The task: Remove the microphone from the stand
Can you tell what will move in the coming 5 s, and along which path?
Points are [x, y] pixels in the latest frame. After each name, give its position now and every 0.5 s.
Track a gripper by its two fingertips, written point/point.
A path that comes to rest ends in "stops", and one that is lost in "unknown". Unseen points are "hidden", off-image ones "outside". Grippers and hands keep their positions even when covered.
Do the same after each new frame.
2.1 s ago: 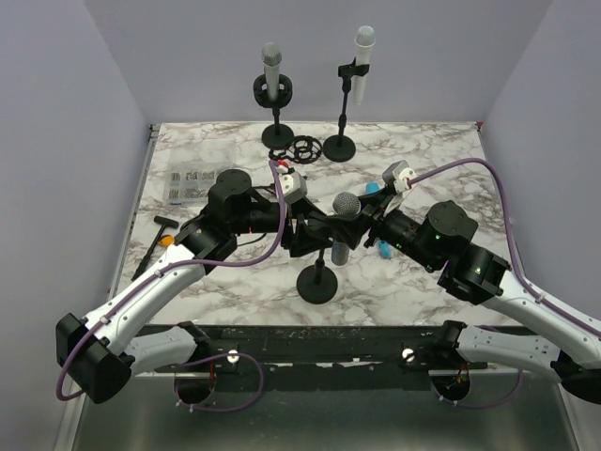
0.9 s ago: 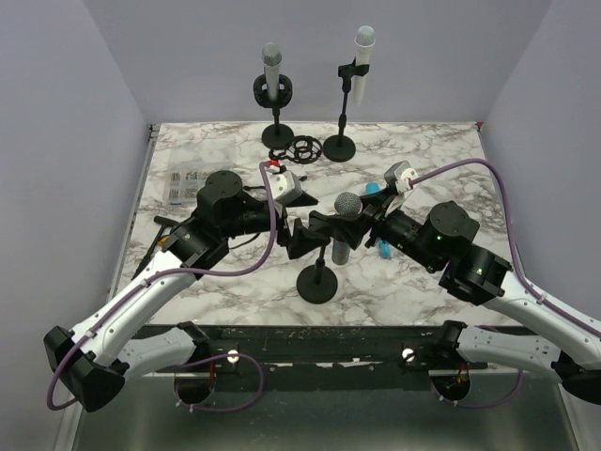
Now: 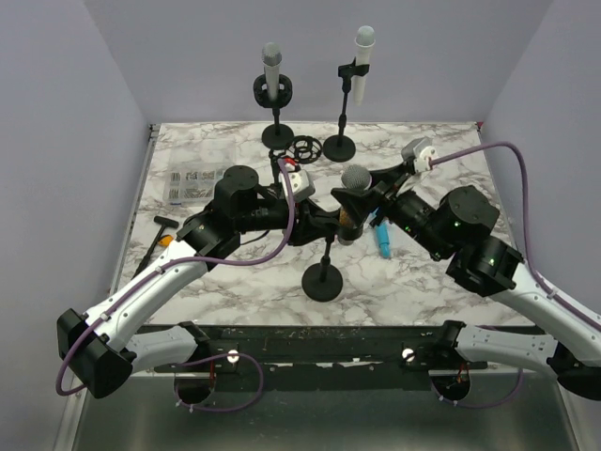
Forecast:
glittery gold microphone: [352, 204] [402, 153] hidden [416, 209] [410, 213] [408, 215] stops
black stand with ring holder: [327, 255] [327, 255] [309, 239] [304, 237] stops
robot's left gripper: [329, 218]/[333, 230] [328, 215]/[333, 230] [308, 202]/[319, 217] [302, 197]/[316, 214] [291, 184]/[314, 211] [289, 182]/[312, 209] [287, 182]/[311, 208] [287, 181]/[310, 208] [285, 180]/[309, 206] [264, 175]/[293, 199] [256, 173]/[287, 193]
robot's right gripper: [334, 187]/[352, 173] [394, 128]/[417, 117] [394, 160]/[417, 161] [403, 171]/[421, 171] [394, 186]/[410, 185] [388, 194]/[404, 193] [386, 195]/[404, 195] [391, 183]/[416, 185] [378, 162]/[404, 170] [337, 199]/[343, 209] [317, 200]/[321, 211]

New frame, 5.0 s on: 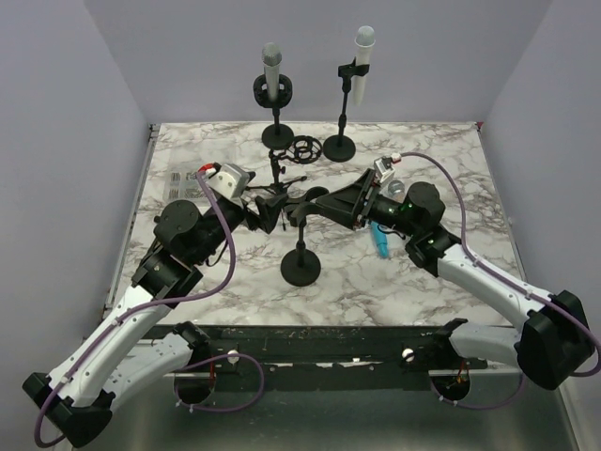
black stand with ring holder: [304, 237] [304, 237] [304, 246] [299, 247] [277, 237] [245, 230] [244, 212] stops
robot's left gripper: [256, 173]/[287, 193] [258, 173]/[288, 193] [257, 173]/[288, 193] [256, 172]/[286, 192] [230, 168]/[265, 182] [218, 168]/[255, 178] [216, 167]/[253, 176] [218, 167]/[254, 176] [233, 170]/[267, 181] [260, 181]/[292, 195] [268, 186]/[301, 206]
robot's right gripper: [317, 200]/[321, 211] [302, 200]/[305, 208] [305, 215]/[307, 220] [302, 224]/[304, 229] [264, 211]/[266, 216] [232, 196]/[235, 202] [234, 176]/[242, 183] [236, 176]/[256, 182] [303, 125]/[333, 126] [347, 56]/[379, 60] [343, 56]/[375, 57]

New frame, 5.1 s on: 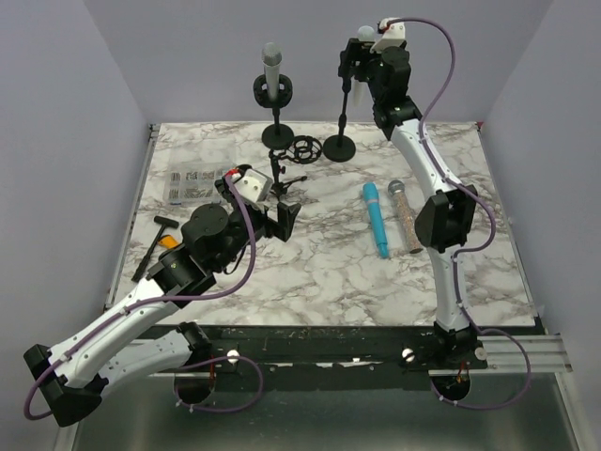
white microphone: [362, 64] [363, 66] [366, 85] [351, 133] [333, 164] [319, 182] [330, 169] [365, 155] [392, 164] [388, 184] [354, 220]
black stand with spring clip: [343, 116] [343, 116] [345, 134] [333, 186] [318, 218] [304, 238] [301, 240] [292, 229] [282, 216] stops
robot's left gripper: [265, 184]/[300, 204] [265, 182]/[299, 201] [265, 181]/[299, 201] [264, 179]/[298, 198] [291, 185]/[318, 209] [296, 190]/[320, 211] [305, 196]/[312, 203] [286, 185]/[295, 191] [280, 174]/[292, 182] [270, 165]/[302, 183] [251, 164]/[286, 184]
robot's right gripper: [344, 53]/[375, 54] [354, 55]/[368, 55] [355, 74]/[368, 74] [346, 122]/[359, 120] [305, 175]/[317, 171] [306, 175]/[320, 172] [312, 169]/[327, 167] [374, 135]/[391, 136] [375, 159]/[392, 160] [385, 171]/[400, 171] [342, 212]/[355, 210]

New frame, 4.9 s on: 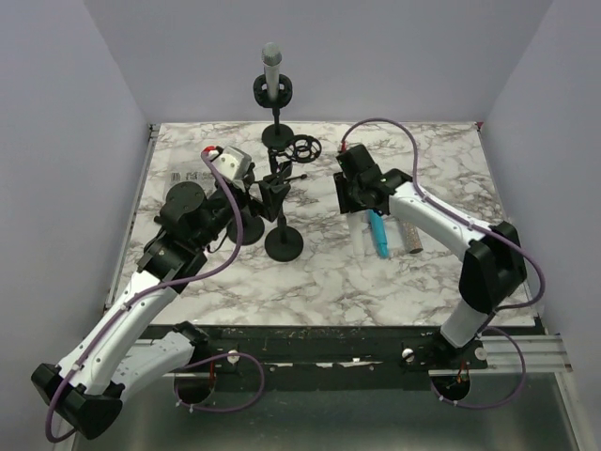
white microphone: [354, 216] [352, 231] [354, 228] [357, 225] stops
robot's left gripper: [255, 163]/[289, 183] [246, 164]/[282, 183] [245, 164]/[281, 182] [242, 163]/[278, 180] stops
robot's right gripper: [345, 205]/[358, 203] [343, 216]/[354, 214] [349, 214]/[361, 212] [344, 210]/[367, 206] [317, 184]/[341, 187] [287, 186]/[298, 195] [277, 179]/[283, 186] [276, 180]/[279, 184] [283, 187]/[285, 189] [281, 196]/[284, 198] [280, 208]/[287, 212]

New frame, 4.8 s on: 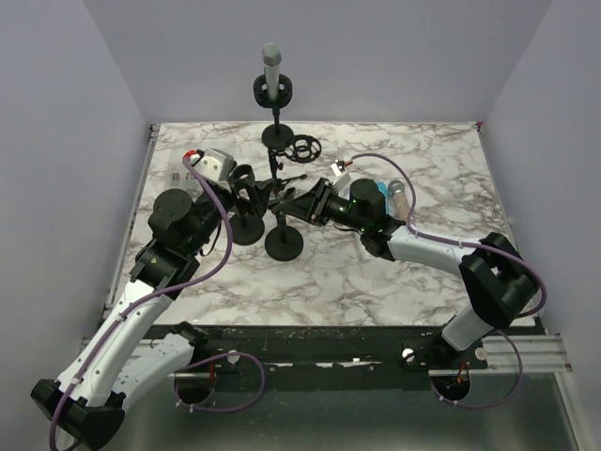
silver microphone: [271, 71] [271, 71] [271, 71] [271, 71] [271, 71] [272, 71] [279, 65] [316, 41] [385, 89] [426, 152] [438, 203]
robot's left gripper: [237, 162]/[273, 178] [239, 162]/[275, 179] [223, 161]/[261, 174] [200, 162]/[241, 165] [199, 161]/[238, 163] [202, 163]/[238, 162] [208, 162]/[242, 163] [211, 163]/[244, 164] [212, 163]/[244, 164] [217, 163]/[250, 166] [222, 164]/[254, 168]
robot's right gripper: [282, 210]/[286, 212] [274, 205]/[291, 210] [290, 156]/[319, 157] [266, 94]/[300, 91] [264, 81]/[296, 79] [263, 78]/[291, 75] [268, 75]/[279, 74] [283, 30]/[297, 28] [382, 93]/[398, 93] [418, 166]/[432, 166] [437, 199]/[449, 199]

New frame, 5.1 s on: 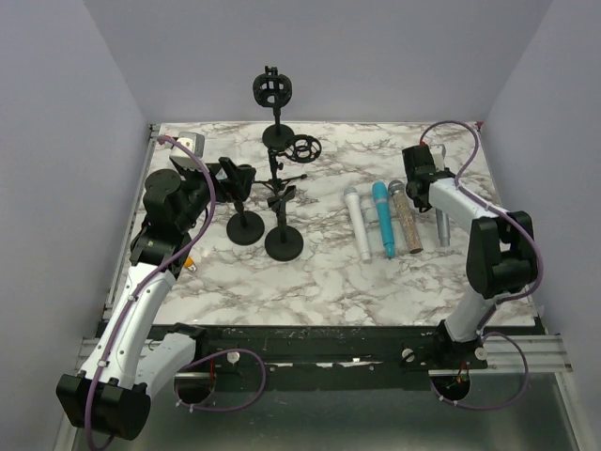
silver microphone: [440, 210] [426, 215] stops
robot's right gripper: [436, 203]/[448, 202] [423, 213]/[434, 213] [416, 212]/[434, 212] [418, 197]/[440, 199] [395, 164]/[418, 170] [357, 141]/[376, 150] [307, 105]/[314, 115] [284, 103]/[288, 115] [281, 87]/[284, 99] [279, 87]/[284, 97] [283, 89]/[289, 99]

